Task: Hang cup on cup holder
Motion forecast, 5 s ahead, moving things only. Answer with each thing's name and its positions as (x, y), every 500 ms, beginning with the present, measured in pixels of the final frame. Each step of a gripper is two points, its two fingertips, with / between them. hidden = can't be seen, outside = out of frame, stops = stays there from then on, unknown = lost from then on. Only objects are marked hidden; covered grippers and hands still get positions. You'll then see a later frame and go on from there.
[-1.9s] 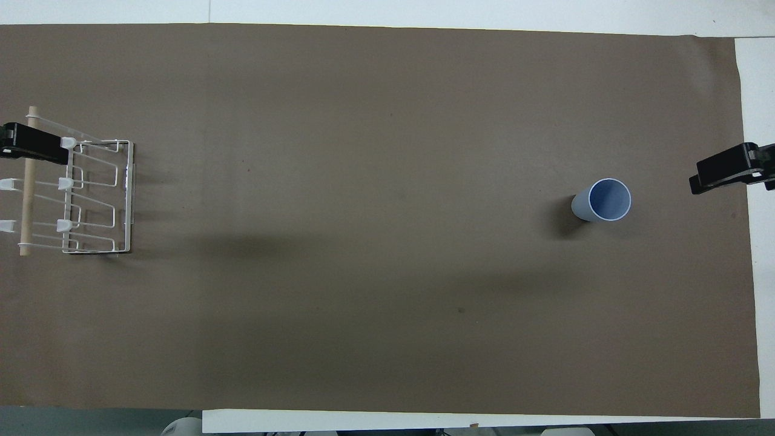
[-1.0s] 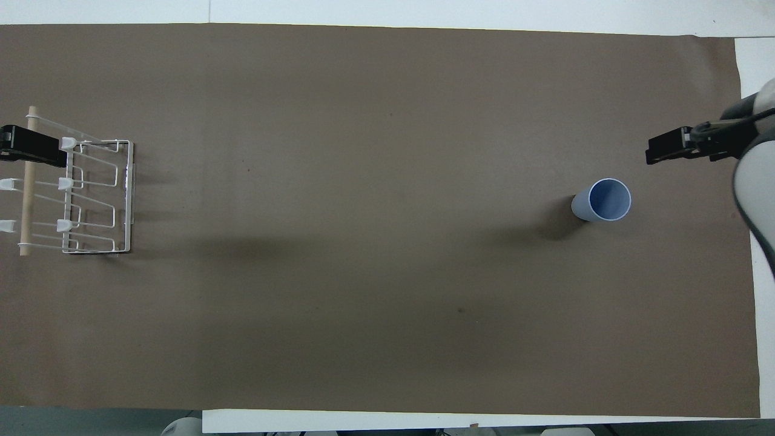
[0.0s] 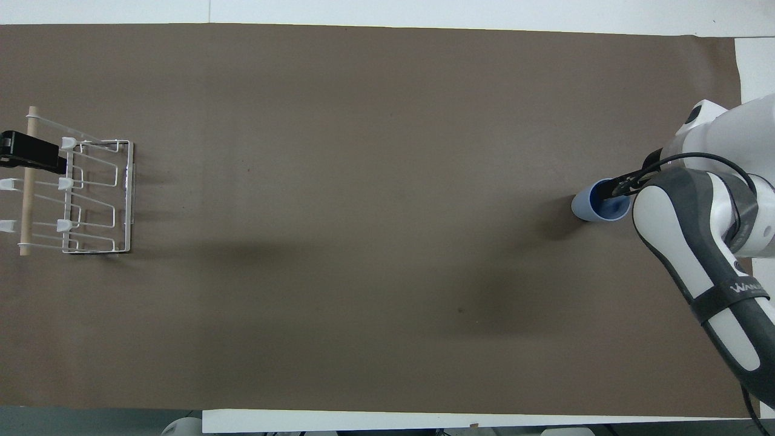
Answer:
blue plastic cup: (602, 200) (600, 201) (591, 192) (516, 180) (442, 173) (382, 175) (346, 179) (330, 185) (325, 186) (323, 182) (289, 179)
robot's left gripper: (57, 165)/outside (58, 167)/outside (58, 167)/outside (52, 174)/outside (91, 182)/(33, 208) (193, 152)/(169, 209) (265, 152)/(259, 215) (311, 161)/(310, 221) (324, 165)/(325, 215) (322, 164)/(323, 212) (286, 160)/(289, 206)
robot's right gripper: (645, 182)/(602, 194) (624, 193)/(607, 198) (616, 191)/(614, 191) (533, 179)/(531, 179) (462, 180)/(460, 179) (405, 185)/(403, 184) (377, 189)/(376, 187) (352, 202)/(350, 201) (348, 200)/(346, 199) (352, 201)/(341, 194) (456, 166)/(415, 136)

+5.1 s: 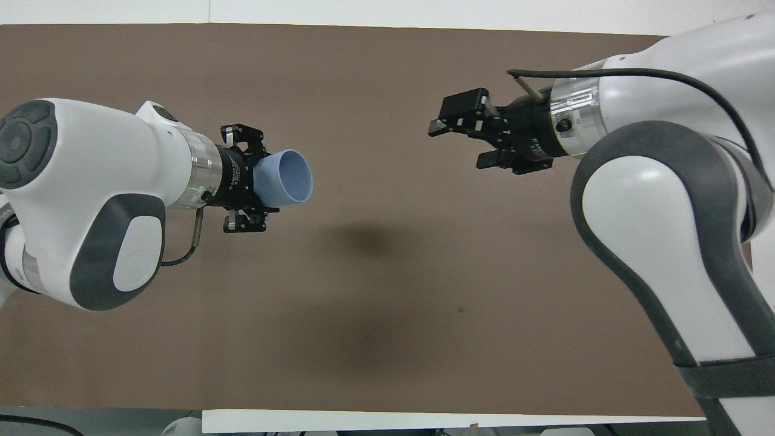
blue plastic cup: (281, 178) (162, 162) hidden (14, 94) (18, 105) (29, 115) (44, 124) hidden hidden (96, 150) (96, 150)
robot's left gripper: (269, 161)/(271, 206) (138, 136)/(135, 181) (28, 88)/(18, 133) (21, 78)/(1, 119) (15, 91)/outside (32, 99)/(12, 137) (47, 109)/(27, 145) (54, 108)/(29, 151) (39, 83)/(13, 130) (52, 93)/(22, 141) (105, 118)/(60, 159)
robot's right gripper: (483, 158)/(440, 129) (654, 145)/(592, 131) (757, 182)/(682, 176) (741, 189)/(669, 183) (742, 201)/(671, 195) (755, 203)/(683, 195) stops

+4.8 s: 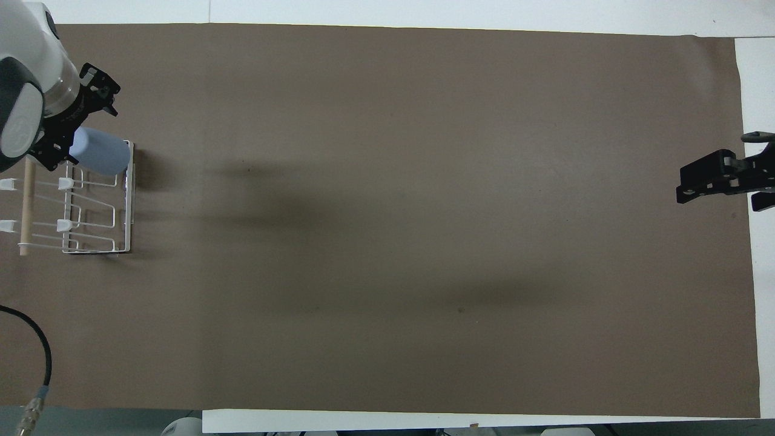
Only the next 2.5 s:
robot's left gripper: (106, 112)/(69, 157) (112, 133)/(53, 159) (86, 145)/(22, 150) (64, 141)/outside (50, 147)/outside (53, 145)/outside

